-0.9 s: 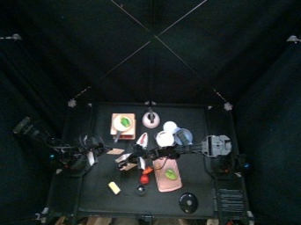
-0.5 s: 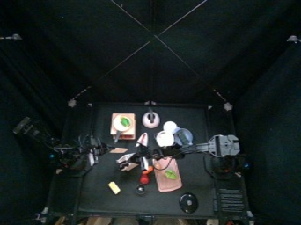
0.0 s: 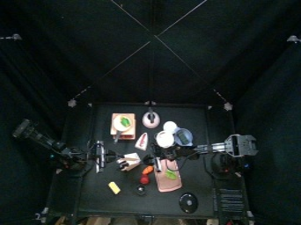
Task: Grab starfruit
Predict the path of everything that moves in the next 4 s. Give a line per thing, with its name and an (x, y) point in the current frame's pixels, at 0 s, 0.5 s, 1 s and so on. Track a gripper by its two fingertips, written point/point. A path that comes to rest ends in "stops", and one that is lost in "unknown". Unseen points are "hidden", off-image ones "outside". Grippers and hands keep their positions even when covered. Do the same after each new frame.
left gripper: (133, 156)/(132, 157) (136, 153)/(135, 155) (138, 151)/(138, 152) (140, 149)/(139, 150) stops
right gripper: (128, 165)/(125, 157) (142, 167)/(140, 159) (157, 169)/(155, 161) (170, 172)/(168, 163) (174, 181)/(172, 170) (177, 185)/(174, 173) stops

